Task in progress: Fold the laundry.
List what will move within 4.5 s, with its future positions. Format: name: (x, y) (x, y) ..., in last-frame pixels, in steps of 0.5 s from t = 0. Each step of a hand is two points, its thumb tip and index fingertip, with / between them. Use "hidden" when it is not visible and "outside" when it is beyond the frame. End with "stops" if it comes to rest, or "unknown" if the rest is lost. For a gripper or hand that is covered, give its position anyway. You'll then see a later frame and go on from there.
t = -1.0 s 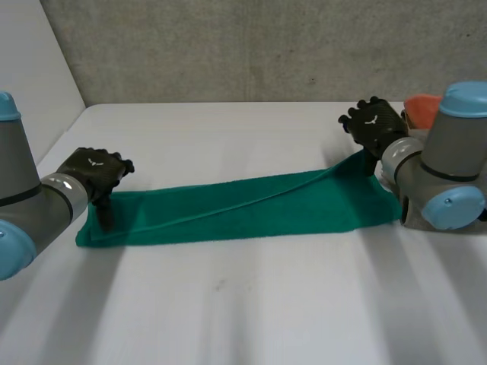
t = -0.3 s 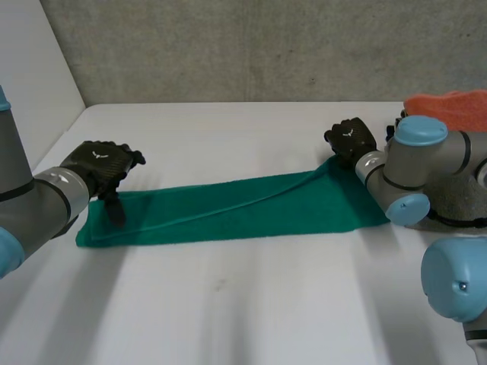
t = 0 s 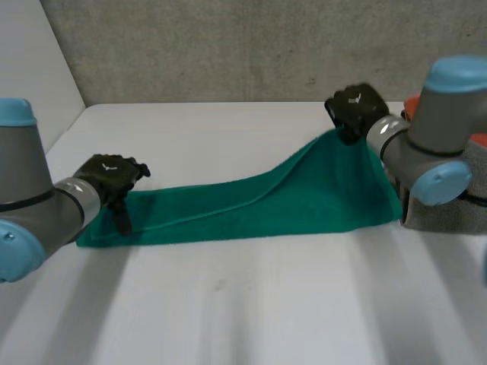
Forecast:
green towel: (257, 198) (270, 182) (269, 182) (257, 123) (237, 81) (227, 169) (229, 221) (243, 29) (238, 139) (245, 205)
left robot hand: (126, 231)/(147, 174) (132, 232)/(145, 203) (126, 221)/(136, 208) (113, 187)/(121, 173) outside (97, 187)/(107, 176) (84, 227)/(106, 214) outside (113, 158)/(119, 148) (89, 216)/(107, 202)
right robot hand: (348, 141)/(337, 127) (347, 104)/(337, 88) (348, 105)/(339, 89) (357, 97)/(348, 79) outside (359, 173)/(348, 160) (383, 227)/(362, 213) outside (361, 151)/(353, 135) (390, 216)/(372, 201)

